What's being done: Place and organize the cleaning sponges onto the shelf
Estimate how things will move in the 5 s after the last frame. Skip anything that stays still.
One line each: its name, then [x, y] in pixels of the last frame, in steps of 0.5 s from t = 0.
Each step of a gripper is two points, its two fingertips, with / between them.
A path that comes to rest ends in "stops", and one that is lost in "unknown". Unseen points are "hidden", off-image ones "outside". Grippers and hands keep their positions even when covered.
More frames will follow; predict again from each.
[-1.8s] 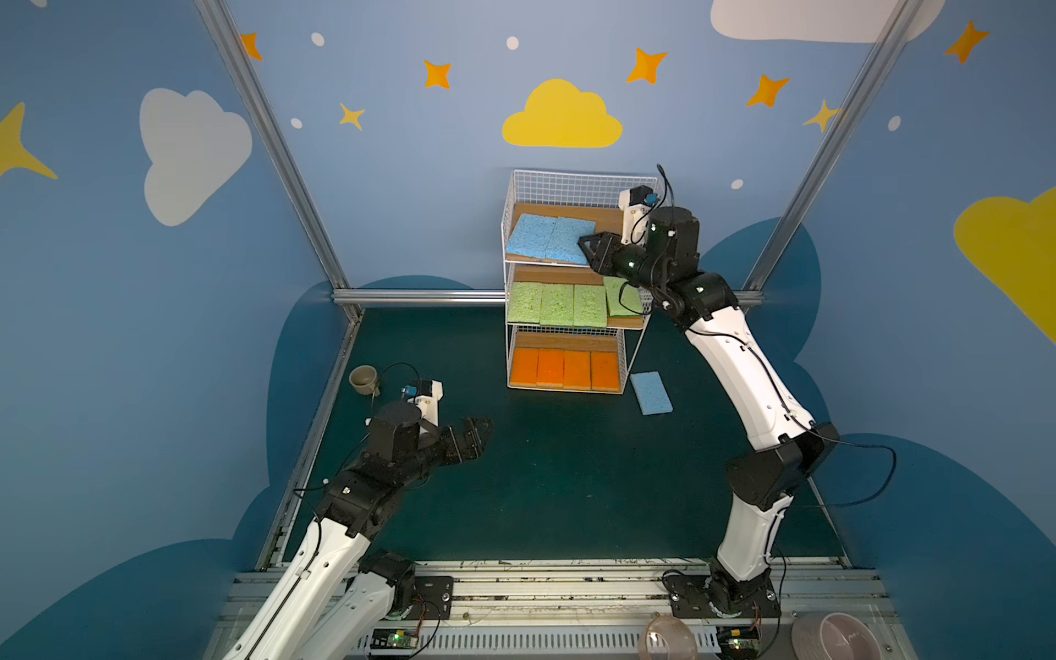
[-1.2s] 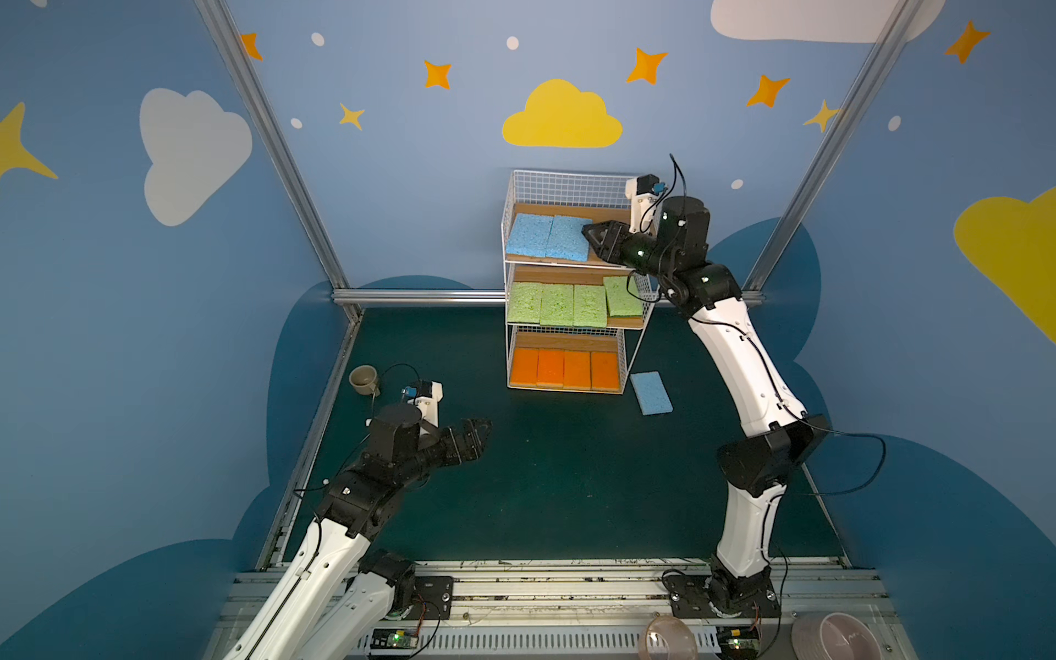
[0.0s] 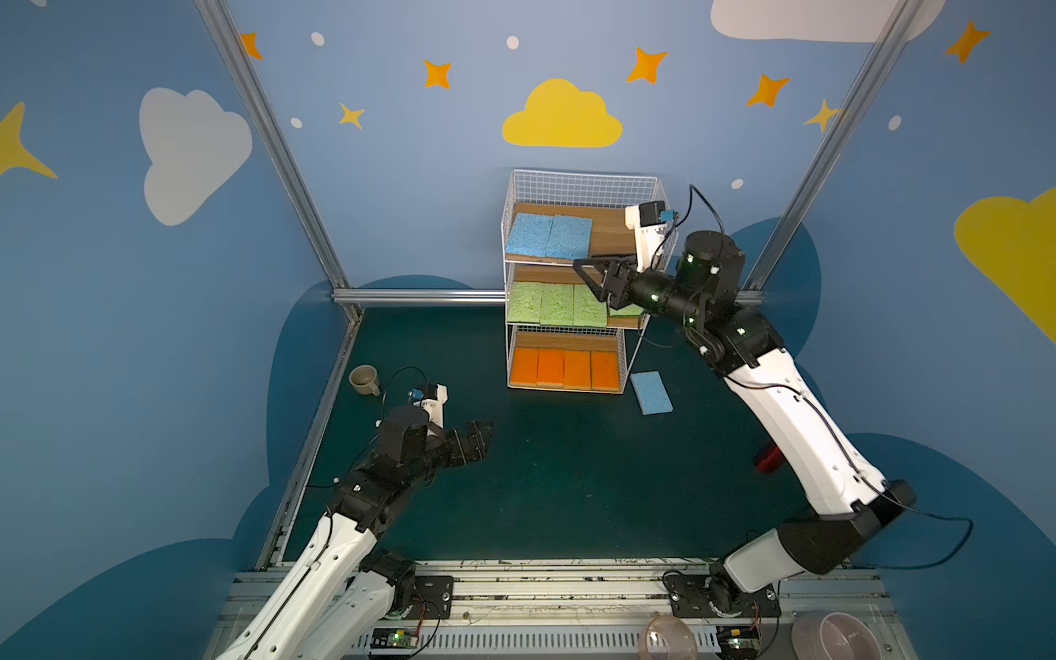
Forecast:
blue sponge: [652, 393] [652, 393] [652, 393] [652, 393] [651, 392] [648, 389] [648, 389] [648, 389] [647, 388] [645, 398] [612, 416]
left gripper: [493, 426]/[488, 447] [520, 429]/[516, 449] [526, 434]/[523, 452] [526, 438]/[523, 458] [525, 446]/[522, 464] [526, 445]/[523, 465] [526, 444]/[523, 464] [525, 446]/[521, 465] [521, 449]/[518, 469] stops
right gripper: [573, 264]/[594, 290] [635, 378]/[644, 401] [667, 419]/[675, 434] [667, 394]/[676, 408] [661, 396]/[672, 406] [663, 404]/[672, 410] [659, 404]/[669, 412] [653, 394]/[665, 404] [655, 397]/[665, 400] [655, 411]/[664, 409] [623, 429]/[632, 429]

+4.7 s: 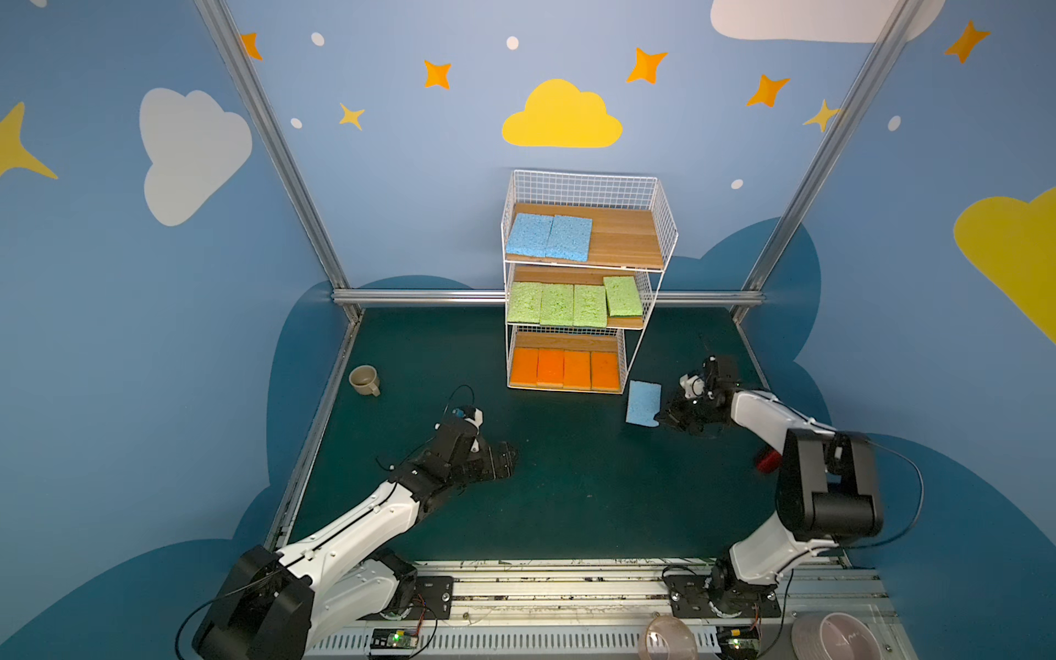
blue sponge: [644, 404] [592, 424] [562, 426] [561, 426] [561, 426] hidden hidden hidden hidden [602, 310] [630, 232]
left gripper: [518, 447]/[515, 467] [515, 454]/[511, 474] [510, 455]/[507, 475] [501, 455]/[498, 475] [498, 461]/[495, 481] [497, 463]/[494, 482] [497, 462]/[493, 482] [496, 452]/[492, 473] [491, 428]/[487, 453] [494, 400]/[489, 425] [513, 366]/[507, 391]
right gripper: [653, 417]/[663, 416] [603, 437]/[611, 437] [569, 434]/[578, 438] [559, 429]/[572, 429] [550, 441]/[573, 456] [547, 438]/[570, 452] [548, 435]/[569, 447] [559, 424]/[576, 435] [580, 391]/[593, 399] [598, 340]/[611, 346] [620, 264]/[634, 270]

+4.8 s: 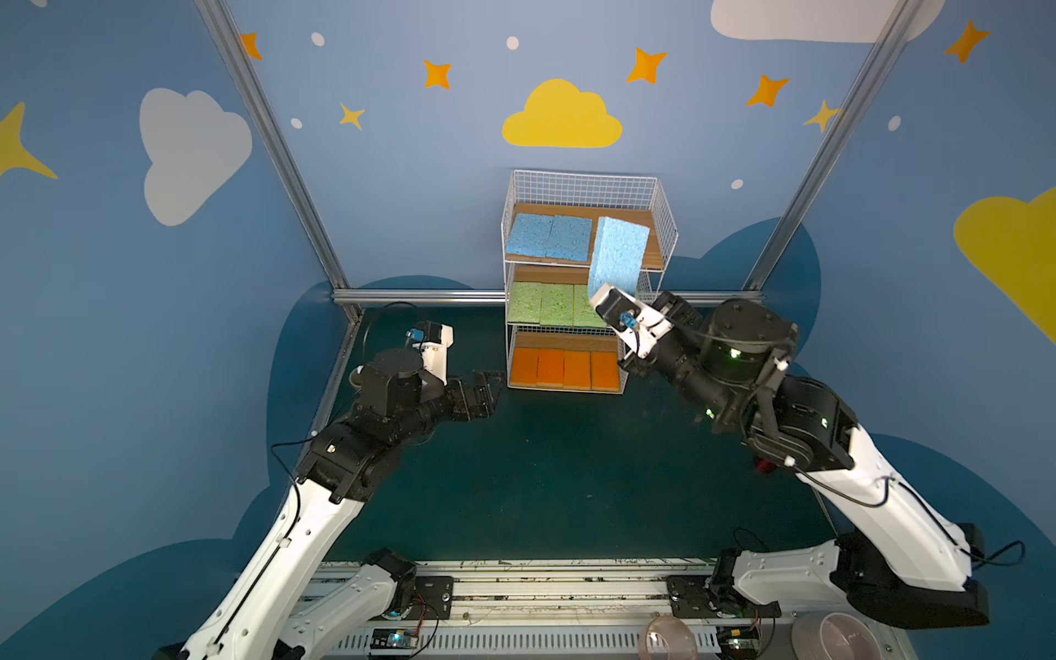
blue sponge: [617, 261] [650, 188] [607, 234] [614, 234] [616, 238] stops
left gripper: [503, 378]/[498, 403] [528, 348]/[520, 373] [528, 381]/[520, 401] [530, 378]/[521, 399] [530, 378]/[522, 400] [532, 380]/[524, 401] [533, 381]/[526, 403] [533, 381]/[526, 403] [533, 380]/[526, 402] [532, 377]/[525, 398] [510, 381]/[504, 404]
right gripper: [606, 292]/[620, 299] [642, 223]/[655, 228] [604, 246]/[615, 251] [608, 244]/[622, 251] [605, 249]/[629, 257] [611, 248]/[633, 259] [615, 252]/[635, 269] [613, 252]/[634, 272] [610, 254]/[632, 277] [604, 262]/[628, 285] [610, 298]/[634, 322]

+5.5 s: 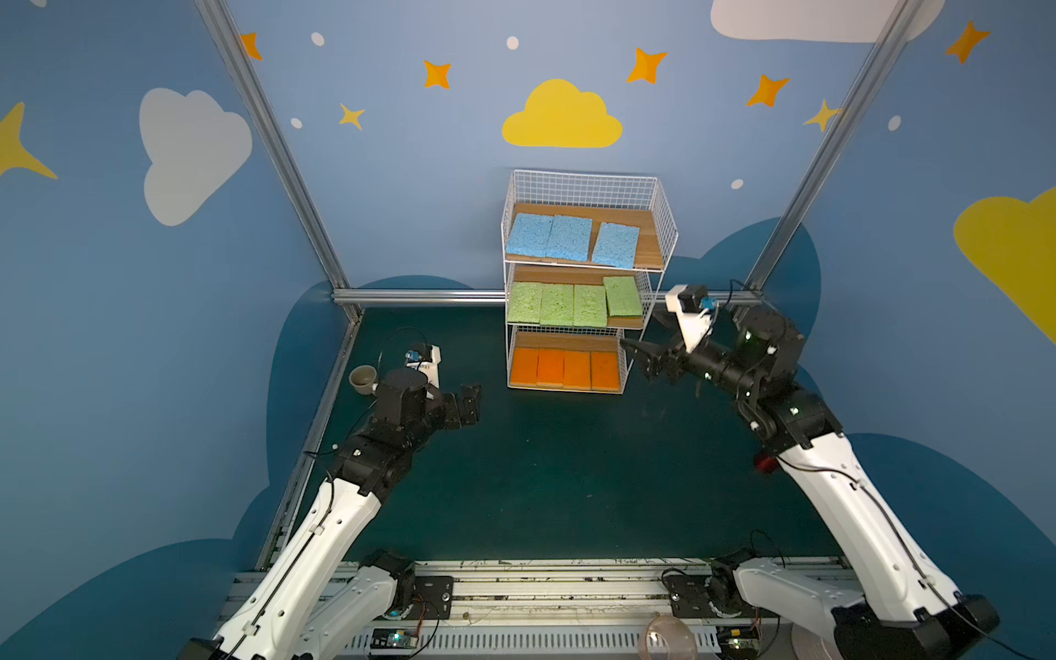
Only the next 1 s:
left gripper: [483, 388]/[478, 411] [469, 397]/[465, 418] [455, 407]/[452, 426]
right gripper: [620, 340]/[642, 366] [641, 377]/[657, 398] [662, 414]/[672, 430]

